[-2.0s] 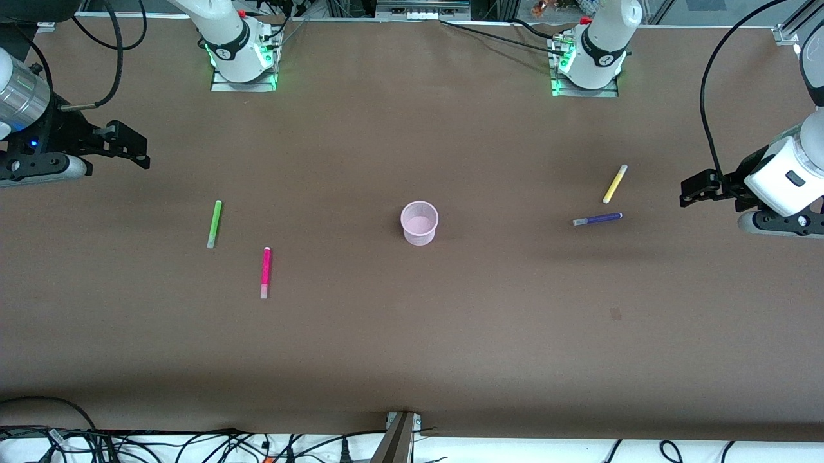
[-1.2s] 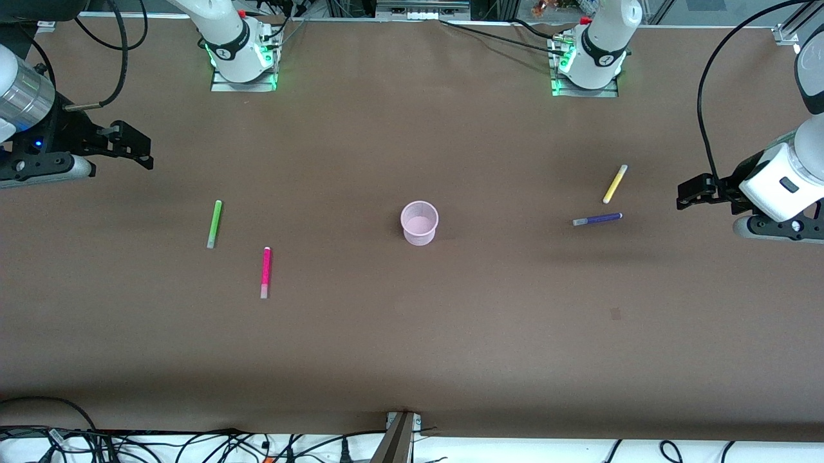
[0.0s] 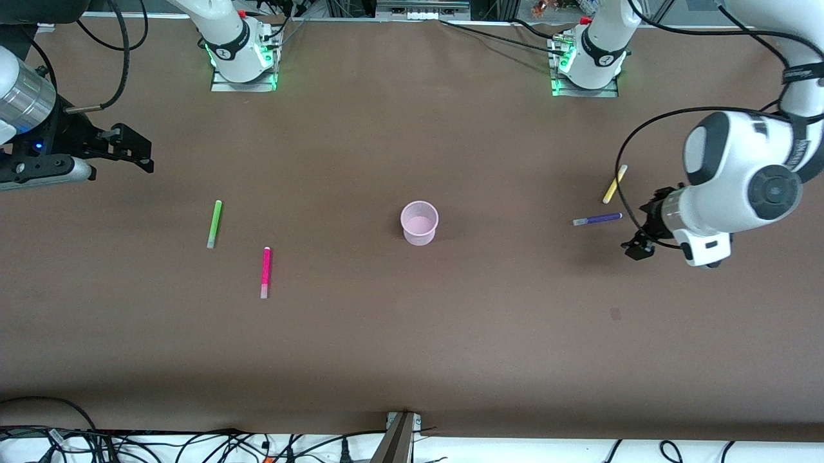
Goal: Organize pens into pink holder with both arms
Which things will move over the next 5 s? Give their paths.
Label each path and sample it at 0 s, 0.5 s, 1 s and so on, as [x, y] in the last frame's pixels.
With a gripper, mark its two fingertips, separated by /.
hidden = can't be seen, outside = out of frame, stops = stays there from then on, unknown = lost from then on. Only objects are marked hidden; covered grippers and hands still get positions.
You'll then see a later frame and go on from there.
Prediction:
purple pen: [597, 220] [597, 220] [597, 220] [597, 220] [597, 220] [597, 220] [597, 220] [596, 221] [584, 227] [533, 223] [481, 219]
robot's left gripper: [623, 246]/[640, 211] [610, 244]/[607, 208] [613, 239]/[603, 206] [617, 238]/[605, 206] [605, 236]/[594, 206] [601, 232]/[592, 204] [600, 229]/[594, 208] [599, 225]/[597, 220] [592, 232]/[591, 225] [534, 220]/[535, 213] [471, 217]/[474, 211]
robot's right gripper: [97, 175]/[150, 169] [97, 175]/[150, 169] [98, 175]/[150, 169] [98, 175]/[151, 169] [98, 175]/[151, 169] [98, 175]/[151, 169] [99, 175]/[151, 169] [101, 177]/[153, 170] [102, 177]/[154, 170] [102, 177]/[154, 170] [113, 185]/[163, 179]

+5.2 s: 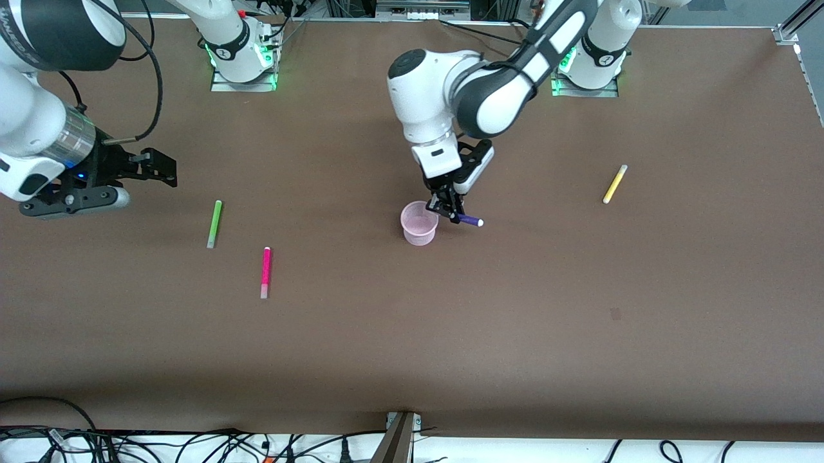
purple pen: [456, 217] [437, 220] [431, 220] [424, 217] stops
pink pen: [265, 273] [265, 273] [265, 273] [265, 273] [265, 273] [265, 273] [266, 272] [271, 268] [323, 237] [386, 200] [417, 189]
robot's left gripper: [455, 221]/[458, 216] [440, 227]/[444, 222] [434, 225]/[440, 218] [429, 232]/[447, 213] [460, 234]/[489, 203] [545, 223]/[585, 196] [626, 204]/[678, 194] [691, 196]/[744, 199] [696, 200]/[748, 207] [682, 198]/[730, 206] [681, 197]/[729, 204]
robot's right gripper: [123, 189]/[173, 182] [141, 194]/[187, 187] [173, 208]/[215, 202] [224, 227]/[261, 225] [244, 252]/[275, 251] [253, 258]/[274, 258] [258, 258]/[272, 258] [269, 254]/[275, 254] [318, 223]/[324, 225] [398, 181]/[403, 185] [431, 170]/[435, 175]

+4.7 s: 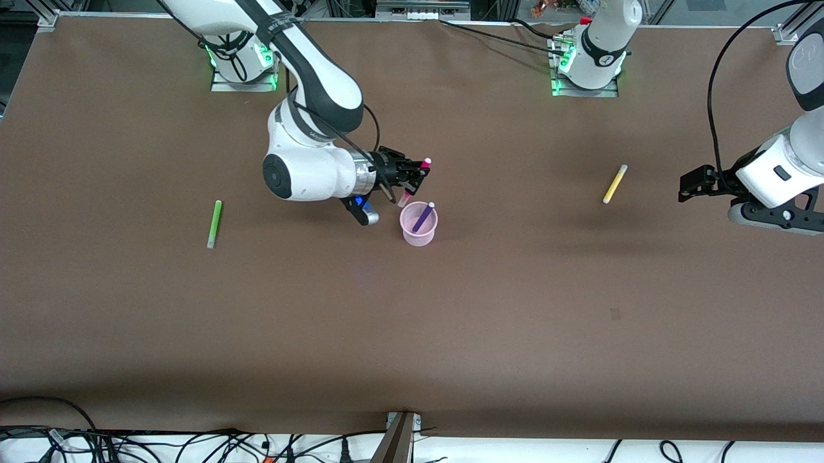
pink pen: [415, 183] [420, 195] [426, 207] [430, 218] [429, 225] [429, 228] [429, 231] [423, 233] stops
robot's right gripper: [422, 167]/[426, 171] [432, 186]/[435, 192] [442, 196]/[444, 203] [443, 204]/[444, 211] [440, 216]/[441, 223] [440, 221]/[441, 228] [443, 221]/[443, 227] [438, 223]/[439, 239] [429, 220]/[432, 255] [383, 221]/[398, 253] [286, 193]/[317, 209]

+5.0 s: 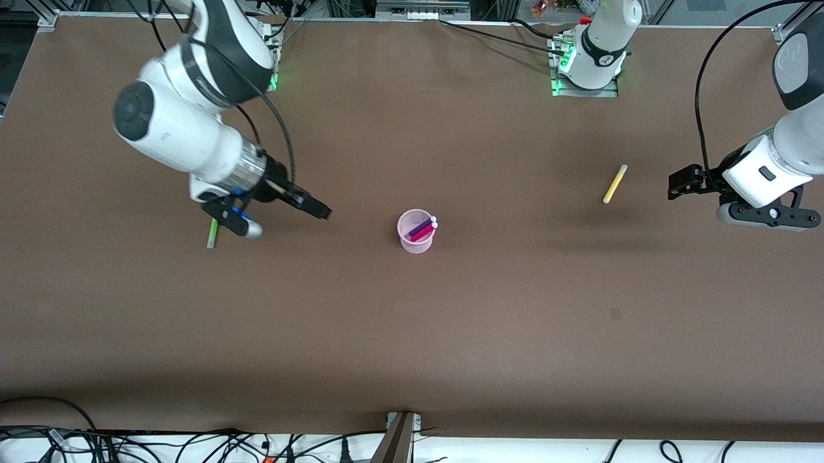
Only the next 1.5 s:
robot's right gripper: [296, 197]/[326, 214] [189, 171]/[229, 176] [141, 169]/[187, 166] [127, 168]/[173, 165]

